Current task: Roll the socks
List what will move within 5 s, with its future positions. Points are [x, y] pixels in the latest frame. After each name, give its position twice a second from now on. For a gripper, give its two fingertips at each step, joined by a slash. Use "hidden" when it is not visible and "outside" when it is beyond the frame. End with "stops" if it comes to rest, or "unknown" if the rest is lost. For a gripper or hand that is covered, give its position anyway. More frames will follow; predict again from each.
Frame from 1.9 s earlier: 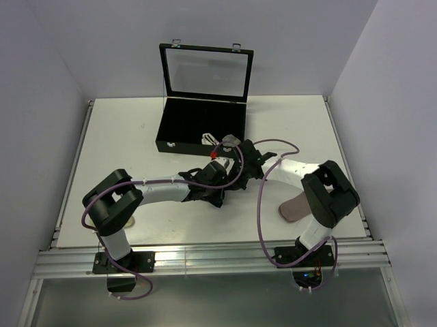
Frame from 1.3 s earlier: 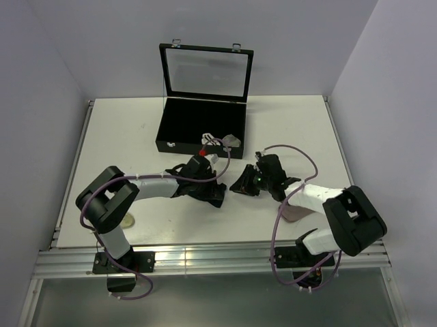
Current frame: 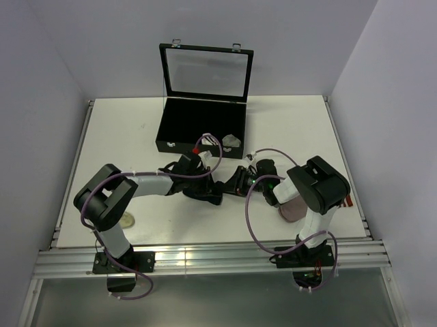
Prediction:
robot's left gripper: [220, 195]/[220, 195] [217, 198]/[222, 197] [214, 187]/[222, 187] [214, 190]/[222, 192] [214, 183]/[224, 185] [215, 188]/[223, 190] [221, 191]/[221, 191] [216, 188]/[216, 188] stops
robot's right gripper: [220, 188]/[223, 190] [220, 187]/[223, 189] [226, 179]/[230, 180] [236, 180]/[240, 181] [241, 186]/[245, 187] [241, 189]/[245, 190] [239, 189]/[243, 191] [231, 188]/[235, 189] [219, 194]/[225, 195] [210, 191]/[215, 192] [211, 194]/[213, 194]

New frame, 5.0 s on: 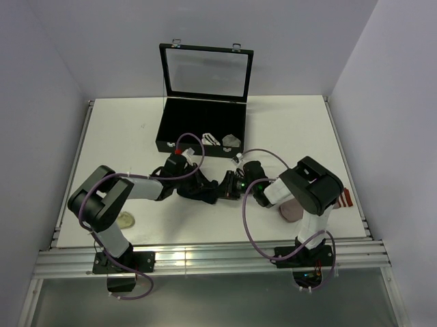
dark navy sock: [199, 191] [203, 191] [207, 189] [208, 189] [209, 189] [210, 189] [210, 189] [210, 189] [210, 188] [208, 188] [206, 187]
robot's left gripper: [213, 187]/[214, 186] [208, 187]/[214, 183] [214, 175]/[218, 173] [219, 182]/[221, 181] [220, 187]/[220, 187] [220, 187]/[220, 187] [219, 187]/[220, 187] [219, 187]/[219, 187] [219, 187]/[219, 187] [218, 187]/[219, 186] [210, 177]/[215, 176]
robot's right gripper: [212, 194]/[213, 194] [220, 192]/[220, 192] [225, 192]/[225, 192] [225, 192]/[225, 192] [224, 193]/[224, 193] [227, 190]/[230, 191] [226, 192]/[227, 192] [224, 191]/[225, 191] [221, 187]/[222, 188] stops

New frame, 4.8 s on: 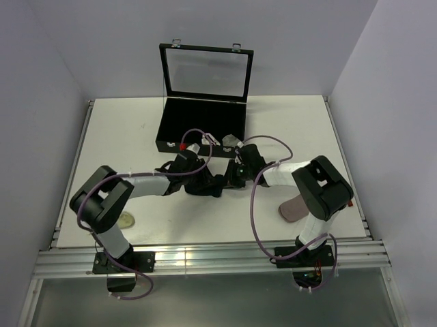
dark navy sock: [206, 187] [206, 187] [204, 187] [204, 188] [205, 189] [205, 191] [205, 193] [205, 194] [207, 194] [210, 193] [213, 192]
robot's left gripper: [212, 184]/[217, 182] [218, 185]/[224, 187] [218, 190]/[226, 194] [215, 192]/[221, 194] [218, 193]/[218, 193] [214, 196]/[214, 196] [216, 199]/[216, 199] [216, 200]/[216, 200] [214, 200]/[218, 199] [207, 198]/[212, 196] [220, 187]/[227, 188]
robot's right gripper: [219, 186]/[220, 186] [220, 186]/[221, 187] [219, 187]/[220, 187] [219, 187]/[220, 187] [218, 187]/[219, 187] [215, 182]/[221, 184] [220, 188]/[224, 191] [216, 187]/[219, 189] [221, 187]/[221, 187] [227, 180]/[227, 180] [226, 186]/[226, 186]

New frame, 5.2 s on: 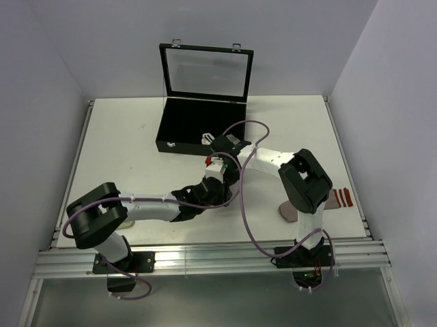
robot's left gripper: [224, 192]/[231, 193] [224, 189]/[231, 190] [226, 196]/[231, 197] [224, 196]/[227, 197] [213, 199]/[218, 200] [214, 197]/[218, 197] [216, 197]/[216, 197] [215, 197]/[215, 197] [210, 197]/[210, 197] stops

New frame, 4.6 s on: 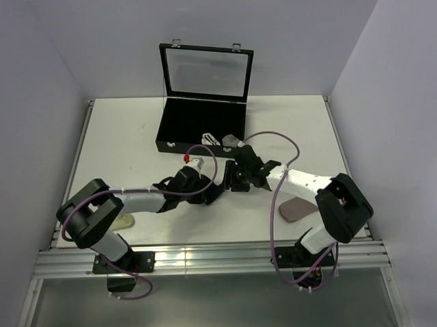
dark navy sock: [210, 191] [210, 191] [208, 190] [207, 189] [205, 188] [202, 186] [203, 187] [208, 193] stops
robot's left gripper: [209, 197]/[209, 197] [211, 197]/[211, 197] [211, 197]/[211, 197] [199, 193]/[207, 194] [206, 196]/[215, 200] [207, 198]/[214, 201] [212, 198]/[212, 198] [212, 201]/[212, 201] stops
robot's right gripper: [221, 188]/[231, 189] [219, 188]/[228, 191] [219, 192]/[219, 192] [218, 193]/[218, 193] [217, 194]/[217, 194] [216, 194]/[216, 194] [213, 190]/[219, 192] [217, 177]/[226, 181] [216, 188]/[225, 192] [216, 194]/[224, 197] [217, 195]/[217, 195]

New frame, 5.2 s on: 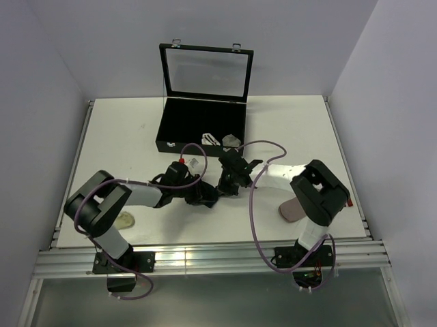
dark navy sock: [206, 194] [204, 193] [202, 192] [201, 193] [198, 197] [196, 199] [195, 201] [196, 199] stops
robot's left gripper: [211, 200]/[213, 199] [206, 191]/[216, 193] [210, 198]/[217, 202] [212, 200]/[212, 200] [204, 199]/[204, 199] [202, 202]/[202, 202] [203, 204]/[203, 204] [200, 202]/[204, 200] [199, 190]/[207, 191] [199, 199]/[208, 200] [187, 197]/[194, 196]
robot's right gripper: [217, 195]/[217, 195] [215, 195]/[215, 195] [215, 196]/[215, 196] [214, 196]/[214, 196] [210, 182]/[220, 186] [206, 189]/[216, 193] [202, 198]/[209, 200] [207, 197]/[207, 197] stops

